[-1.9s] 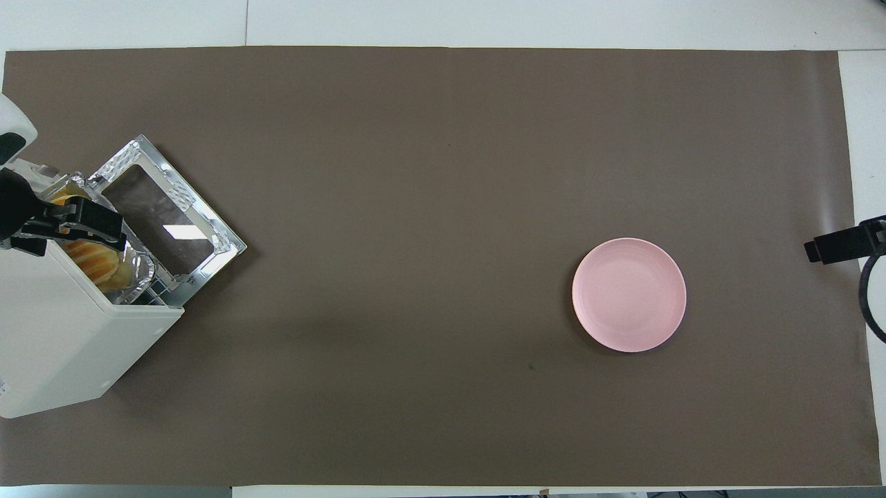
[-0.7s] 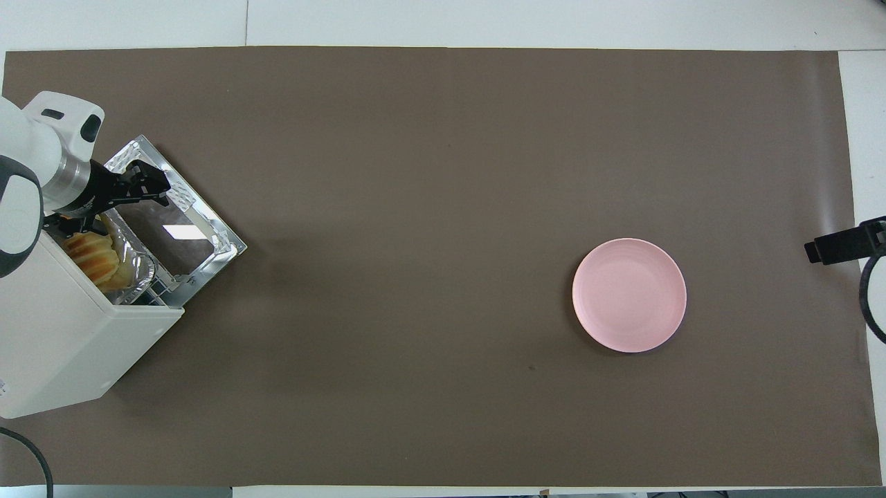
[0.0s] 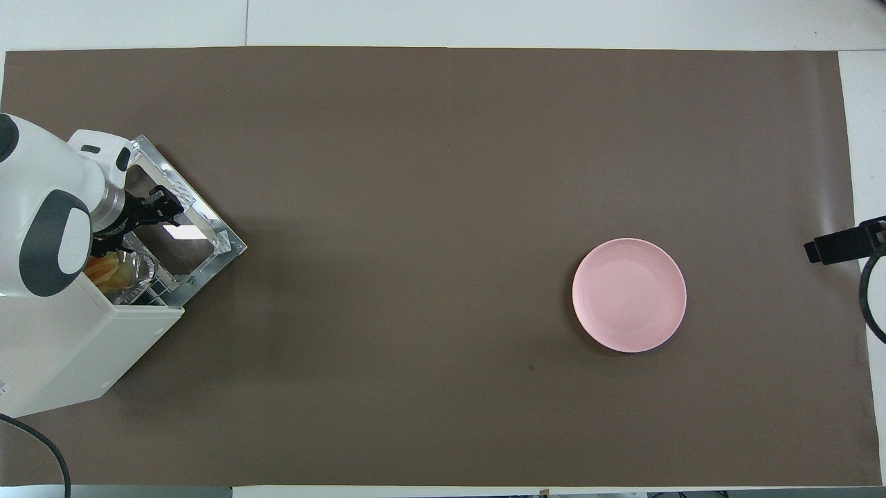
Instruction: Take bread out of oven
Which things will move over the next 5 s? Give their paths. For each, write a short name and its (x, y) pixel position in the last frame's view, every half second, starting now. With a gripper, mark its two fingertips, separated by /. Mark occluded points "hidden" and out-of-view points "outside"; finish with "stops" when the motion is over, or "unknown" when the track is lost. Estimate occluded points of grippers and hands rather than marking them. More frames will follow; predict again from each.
foil tray: (94, 239) (122, 240) (221, 236) (319, 232) (400, 228) stops
golden bread loaf: (86, 243) (112, 239) hidden hidden hidden (401, 214) stops
robot's left gripper: (170, 219)/(125, 245) (190, 220)/(188, 221) (367, 221)/(366, 221) (442, 254)/(441, 254) (409, 234)/(381, 238) (269, 204)/(204, 222) (153, 279)/(75, 289) (154, 284)/(76, 294) (149, 281)/(73, 291) (143, 273)/(68, 272) (143, 272)/(68, 271)
robot's right gripper: outside/(815, 252) outside/(815, 252) outside/(815, 252) outside/(815, 252) outside/(815, 255) outside/(815, 262) (880, 249)/(802, 271) (682, 256)/(610, 264) (546, 242)/(486, 238) (462, 230)/(411, 220) (466, 235)/(418, 226)

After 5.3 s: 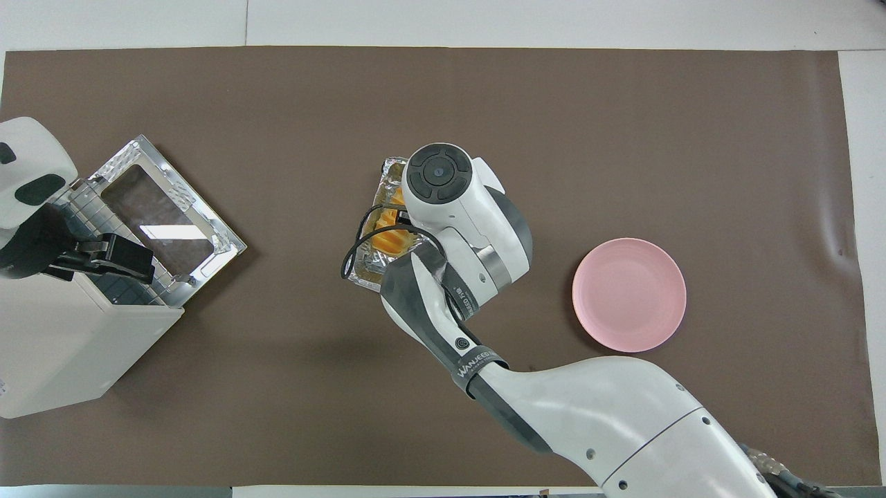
foil tray: (400, 228) (400, 228) (412, 220) (504, 186) (588, 158) (609, 156) stops
golden bread loaf: (401, 214) (401, 214) (412, 205) (497, 172) (573, 147) (595, 146) stops
robot's right gripper: (468, 239)/(422, 231) (446, 227)/(436, 226) (450, 213)/(449, 213) (535, 167)/(534, 167) (630, 146)/(629, 146) (643, 143)/(642, 143) (638, 143)/(637, 143) (642, 143)/(634, 143) (650, 128)/(604, 137) (638, 128)/(592, 138) (629, 132)/(585, 142)

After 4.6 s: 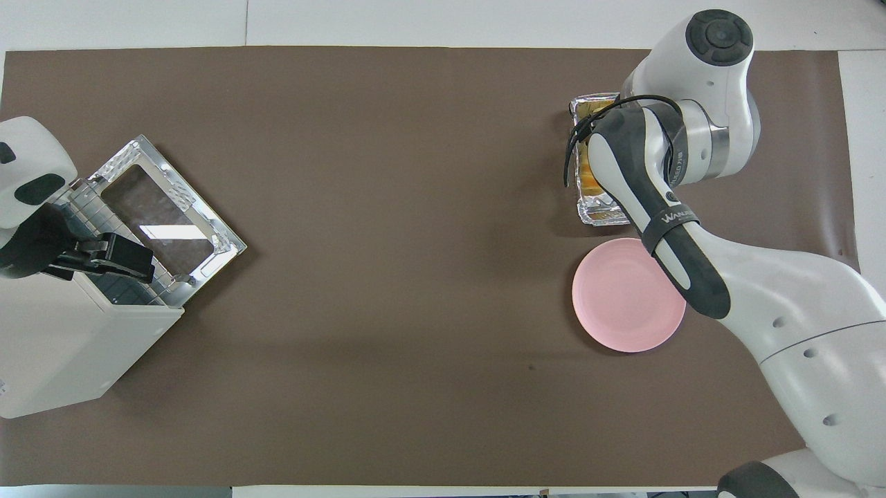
golden bread loaf: (599, 149) (599, 149) (599, 149) (610, 184) (621, 221) (632, 258) (623, 274) (613, 288) stops
robot's right gripper: (635, 128)/(590, 139) (628, 134)/(585, 144) (613, 140)/(597, 144) (622, 150)/(616, 152) (648, 181)/(641, 182) (641, 248)/(634, 249) (619, 281)/(613, 282) (626, 280)/(608, 284) (702, 248)/(643, 259) (804, 233)/(735, 251) (870, 226)/(789, 246)

